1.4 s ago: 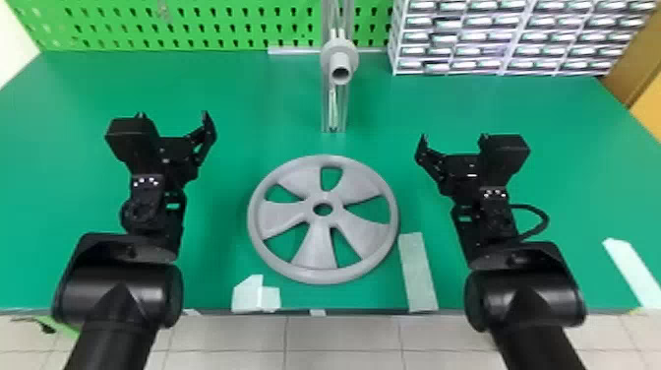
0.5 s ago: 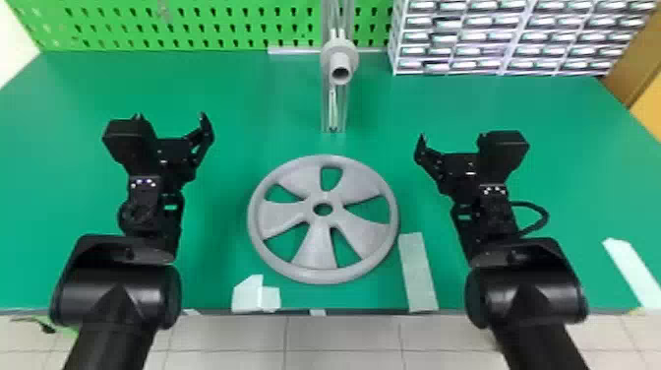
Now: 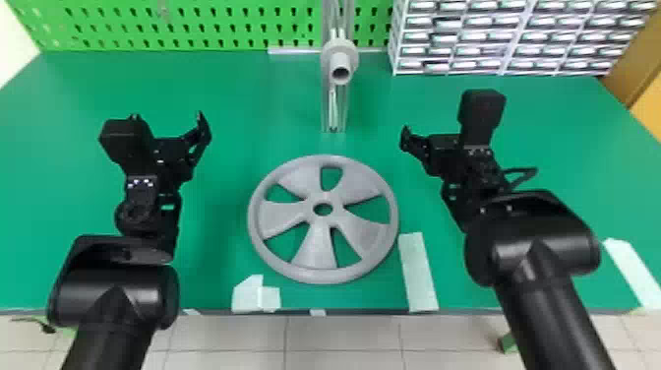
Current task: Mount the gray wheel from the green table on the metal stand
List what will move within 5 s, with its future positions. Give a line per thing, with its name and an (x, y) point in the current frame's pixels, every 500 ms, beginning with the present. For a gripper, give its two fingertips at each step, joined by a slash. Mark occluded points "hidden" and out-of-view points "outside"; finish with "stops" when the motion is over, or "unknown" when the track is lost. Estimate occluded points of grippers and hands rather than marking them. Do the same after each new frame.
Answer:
robot's left gripper: (138, 110)/(197, 110) (135, 110)/(194, 109) (138, 107)/(197, 108) (142, 104)/(201, 106) (144, 102)/(203, 105) (147, 99)/(205, 104) (148, 96)/(207, 102) stops
robot's right gripper: (412, 124)/(466, 123) (394, 120)/(448, 120) (391, 134)/(445, 133) (394, 166)/(444, 165) (381, 178)/(431, 174) (376, 186)/(425, 181) (375, 192)/(424, 188) (376, 199)/(424, 196) (376, 202)/(423, 200) (379, 204)/(415, 203) (381, 204)/(409, 203)

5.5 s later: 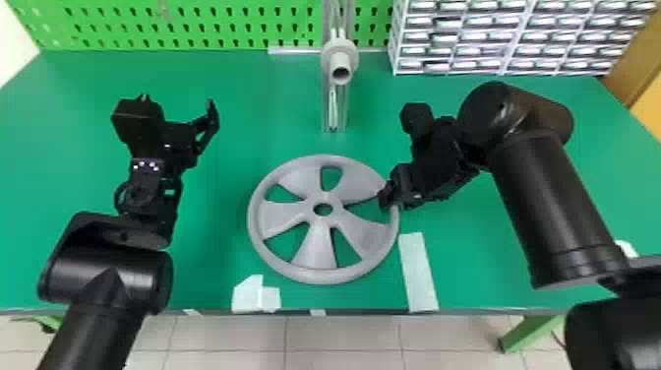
gray five-spoke wheel: (323, 218) (324, 217) (325, 216) (322, 213) (320, 208) (325, 187) (325, 173) (316, 169) (320, 171) (319, 167) (319, 161)
robot's left gripper: (148, 90)/(207, 97) (148, 89)/(207, 96) (148, 89)/(207, 96) (147, 88)/(207, 95) (147, 88)/(206, 95) (146, 88)/(205, 95) (143, 89)/(203, 95) (141, 90)/(201, 95) (137, 93)/(197, 96) (128, 100)/(191, 100) (146, 130)/(208, 126)
robot's right gripper: (383, 204)/(403, 204) (385, 204)/(398, 204) (388, 204)/(394, 204) (386, 209)/(391, 209) (384, 202)/(389, 202) (390, 177)/(396, 177) (392, 159)/(397, 158) (386, 158)/(392, 157) (391, 161)/(397, 160) (391, 154)/(397, 154) (393, 152)/(400, 152)

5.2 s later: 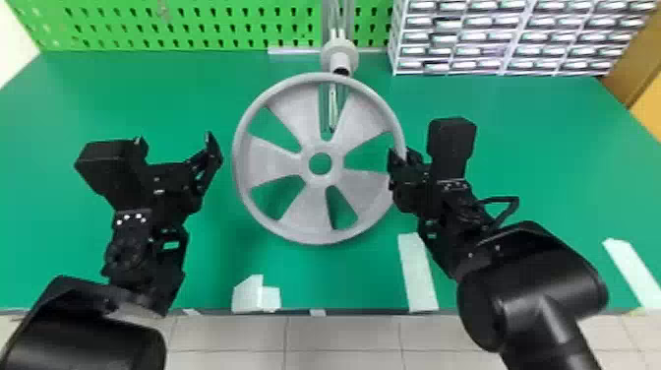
gray five-spoke wheel: (319, 158) (322, 144) (323, 129) (322, 115) (320, 108) (317, 104) (316, 103) (314, 101) (317, 97) (322, 101) (324, 101)
robot's left gripper: (143, 135)/(207, 131) (144, 137)/(208, 131) (168, 145)/(228, 140) (185, 160)/(241, 155) (207, 161)/(259, 155) (220, 157)/(268, 150) (224, 142)/(269, 134) (231, 142)/(267, 133) (237, 138)/(262, 131) (238, 125)/(256, 120) (241, 123)/(254, 119)
robot's right gripper: (396, 148)/(402, 147) (402, 133)/(408, 133) (405, 121)/(412, 121) (407, 110)/(414, 109) (407, 103)/(414, 102) (405, 99)/(412, 98) (403, 100)/(410, 100) (403, 101)/(410, 101) (406, 101)/(413, 101) (412, 105)/(419, 105) (412, 106)/(419, 106)

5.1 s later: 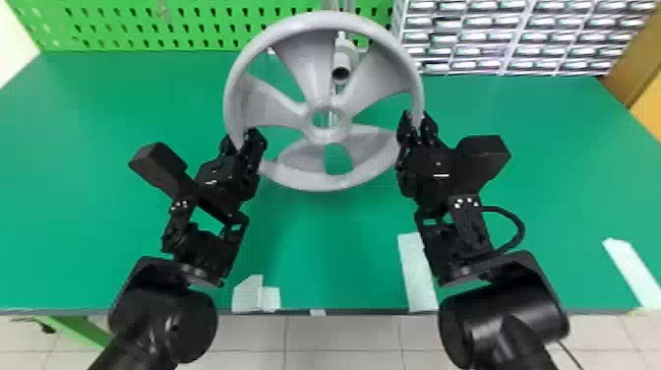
gray five-spoke wheel: (324, 101) (328, 97) (328, 92) (327, 86) (333, 81) (338, 75) (338, 72) (337, 72) (340, 68) (344, 63) (343, 62)
robot's left gripper: (242, 123)/(254, 119) (252, 114)/(256, 113) (249, 102)/(253, 102) (240, 92)/(246, 91) (243, 83)/(253, 82) (245, 76)/(258, 75) (243, 70)/(257, 69) (242, 71)/(256, 70) (247, 64)/(261, 63) (248, 58)/(262, 57) (246, 59)/(260, 58)
robot's right gripper: (412, 106)/(420, 106) (414, 105)/(421, 105) (417, 102)/(424, 102) (418, 97)/(425, 97) (424, 92)/(431, 93) (428, 88)/(435, 88) (429, 85)/(436, 85) (427, 85)/(434, 85) (431, 81)/(438, 82) (440, 73)/(447, 74) (437, 72)/(444, 72)

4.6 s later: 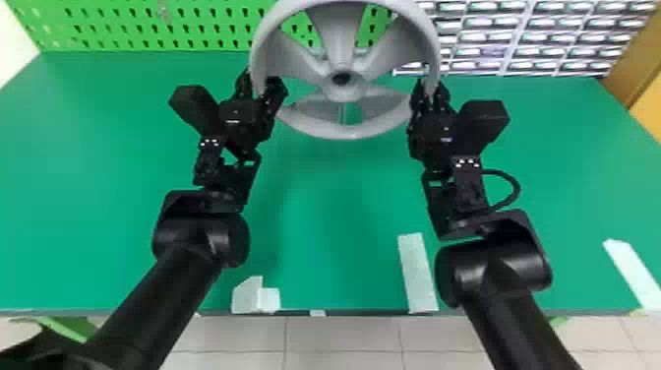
robot's right gripper: (440, 73)/(447, 73) (435, 72)/(442, 73) (433, 70)/(440, 70) stops

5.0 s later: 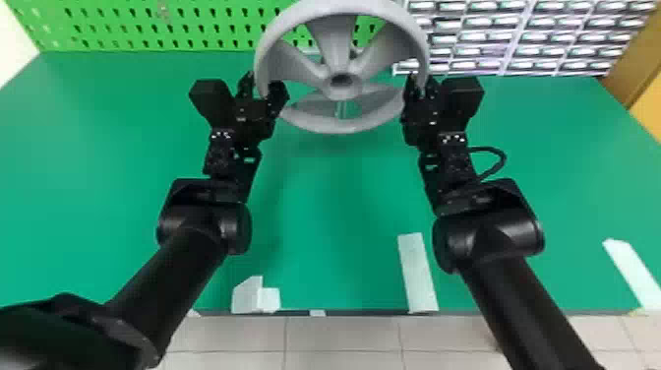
robot's left gripper: (249, 63)/(264, 63) (250, 64)/(264, 64) (247, 74)/(262, 73) (252, 71)/(267, 71) (249, 61)/(267, 61) (245, 61)/(266, 61) (244, 59)/(267, 59) (240, 54)/(264, 54) (238, 57)/(262, 57) (238, 60)/(264, 59) (234, 62)/(269, 60)

